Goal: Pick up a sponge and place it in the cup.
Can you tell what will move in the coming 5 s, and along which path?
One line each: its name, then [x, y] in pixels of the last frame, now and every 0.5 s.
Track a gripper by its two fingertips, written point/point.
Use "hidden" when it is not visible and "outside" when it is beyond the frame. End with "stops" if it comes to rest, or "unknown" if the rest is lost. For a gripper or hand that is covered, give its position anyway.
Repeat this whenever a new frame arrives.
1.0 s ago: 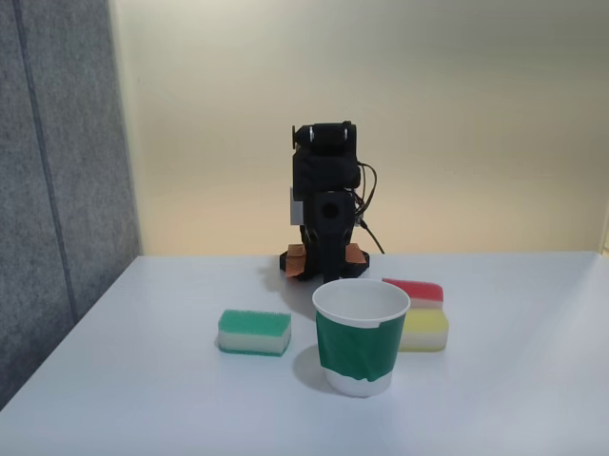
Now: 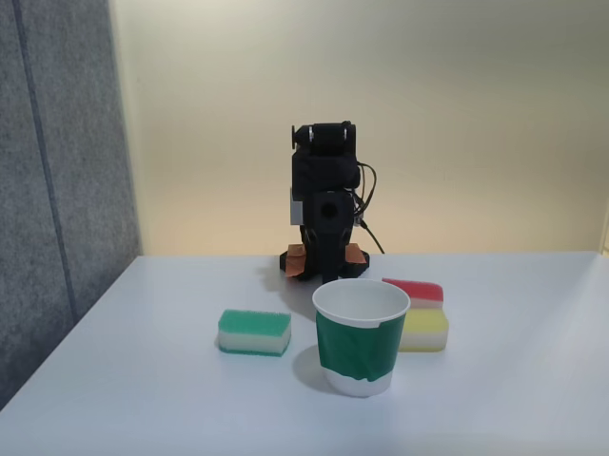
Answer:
black robot gripper: [331, 288]/[330, 283] [331, 288]/[330, 283] [331, 288]/[330, 283] [331, 288]/[330, 283] [331, 288]/[330, 283] [330, 285]/[329, 280] [350, 251]/[348, 248] [386, 232]/[382, 229] [436, 246]/[430, 243] [436, 261]/[431, 257] [410, 272]/[407, 268]

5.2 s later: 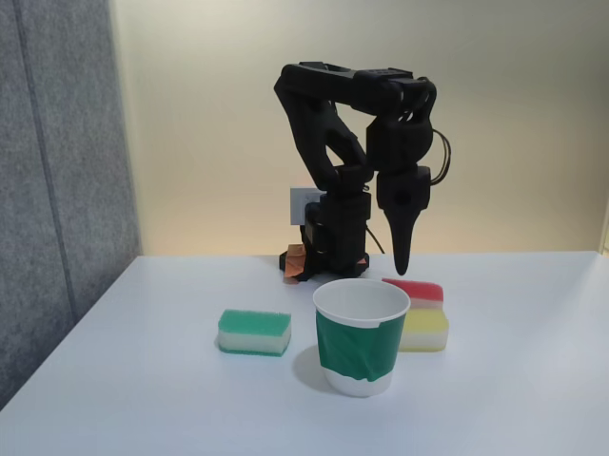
red and white sponge: [413, 297] [413, 297] [417, 299] [418, 254] [424, 208] [379, 212] [369, 261] [365, 323] stops
black robot gripper: [402, 276]/[400, 271] [410, 297]/[412, 283] [415, 308]/[415, 297] [419, 260]/[414, 252] [426, 216]/[412, 206] [384, 219]/[371, 209] [384, 250]/[346, 241] [399, 237]/[367, 241] [373, 230]/[368, 226] [336, 260]/[335, 255] [334, 279]/[333, 275]

